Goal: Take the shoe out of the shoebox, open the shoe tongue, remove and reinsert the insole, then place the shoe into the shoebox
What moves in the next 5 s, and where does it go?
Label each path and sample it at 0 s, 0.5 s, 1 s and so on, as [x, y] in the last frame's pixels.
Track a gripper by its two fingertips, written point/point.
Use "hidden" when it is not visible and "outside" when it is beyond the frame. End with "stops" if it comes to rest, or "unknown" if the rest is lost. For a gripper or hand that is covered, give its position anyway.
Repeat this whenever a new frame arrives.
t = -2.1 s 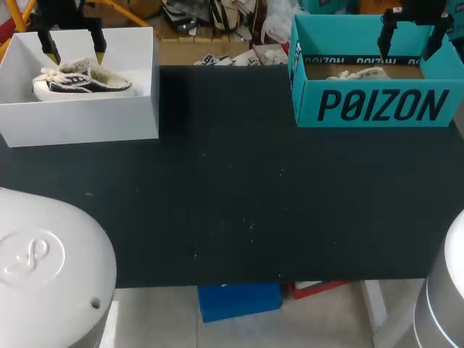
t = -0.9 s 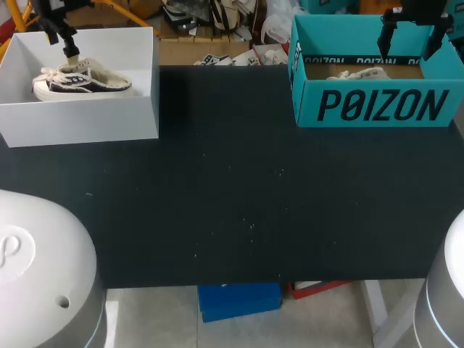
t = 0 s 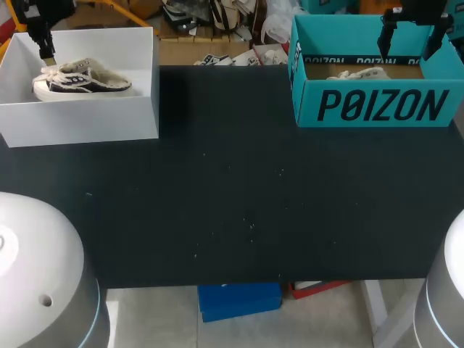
black and white canvas shoe: [84, 83] [84, 83] [84, 83] [84, 83] [84, 83] [84, 80] [85, 57] [104, 32] [149, 42] [179, 84] [197, 119]
robot's left gripper: [52, 53]/[53, 65] [59, 62]/[57, 74] [67, 73]/[63, 85] [77, 83]/[74, 94] [81, 91]/[79, 98] [83, 91]/[83, 91] [78, 64]/[78, 65] [102, 36]/[102, 37] [155, 41]/[155, 41] [186, 88]/[186, 89] [203, 131]/[203, 131]

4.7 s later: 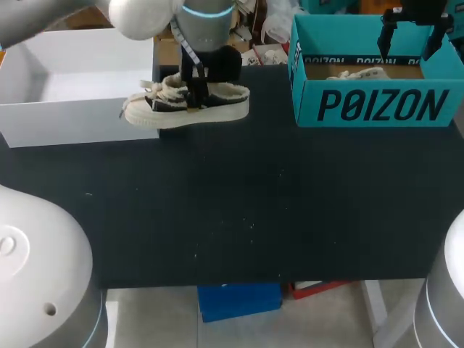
black and white canvas shoe: [187, 103] [204, 130] [219, 152] [223, 160] [226, 167] stops
robot's left gripper: [192, 107]/[192, 108] [214, 142]/[214, 143] [224, 160]/[224, 161] [229, 171]/[229, 175] [236, 141]/[232, 167] [214, 124]/[209, 155] [185, 122]/[177, 153] [181, 122]/[173, 152] stops
robot's right gripper: [385, 60]/[422, 59] [385, 60]/[422, 59] [385, 60]/[422, 59] [385, 60]/[422, 59] [385, 60]/[422, 59] [385, 60]/[422, 59] [385, 60]/[422, 59] [385, 60]/[422, 59] [358, 54]/[390, 49] [351, 58]/[368, 47] [353, 69]/[353, 49]

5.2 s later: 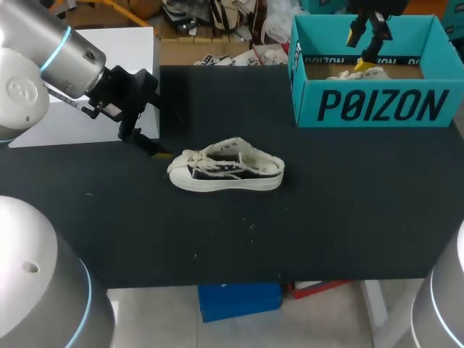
robot's right gripper: [357, 72]/[350, 49] [360, 72]/[350, 50] [350, 91]/[342, 62] [324, 130]/[318, 99] [316, 138]/[308, 109] [298, 154]/[294, 123] [283, 169]/[282, 139] [270, 178]/[271, 150] [265, 183]/[266, 155] [262, 183]/[263, 157] [262, 187]/[263, 160]

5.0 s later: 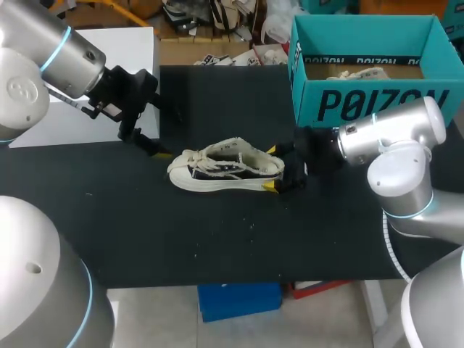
robot's left gripper: [180, 122]/[173, 153] [180, 122]/[173, 153] [187, 124]/[189, 151] [192, 125]/[196, 151] [194, 124]/[212, 144] [191, 128]/[221, 137] [192, 134]/[228, 136] [208, 135]/[245, 143] [215, 140]/[249, 151] [218, 146]/[251, 158] [217, 152]/[248, 165]

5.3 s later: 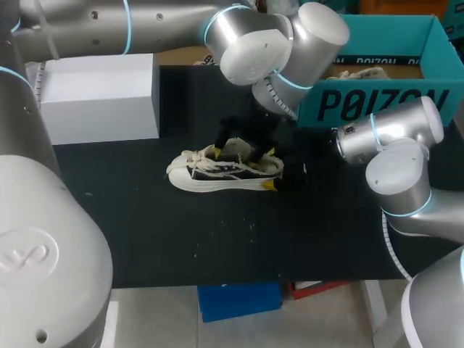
robot's left gripper: [217, 155]/[242, 165] [227, 160]/[228, 161] [228, 153]/[229, 154] [222, 143]/[223, 143] [217, 143]/[218, 143] [206, 144]/[206, 145] [193, 153]/[194, 153] [186, 163]/[187, 163] [185, 165]/[185, 165] [179, 152]/[203, 154] [189, 130]/[225, 140]

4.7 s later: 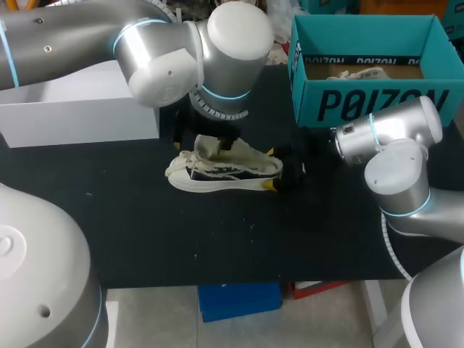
robot's left gripper: [180, 145]/[215, 150] [203, 127]/[227, 136] [220, 138]/[221, 139] [223, 137]/[223, 137] [230, 145]/[230, 145] [237, 146]/[237, 146] [236, 146]/[236, 146] [232, 155]/[232, 155] [236, 163]/[236, 163] [240, 176]/[240, 176] [241, 183]/[241, 183]

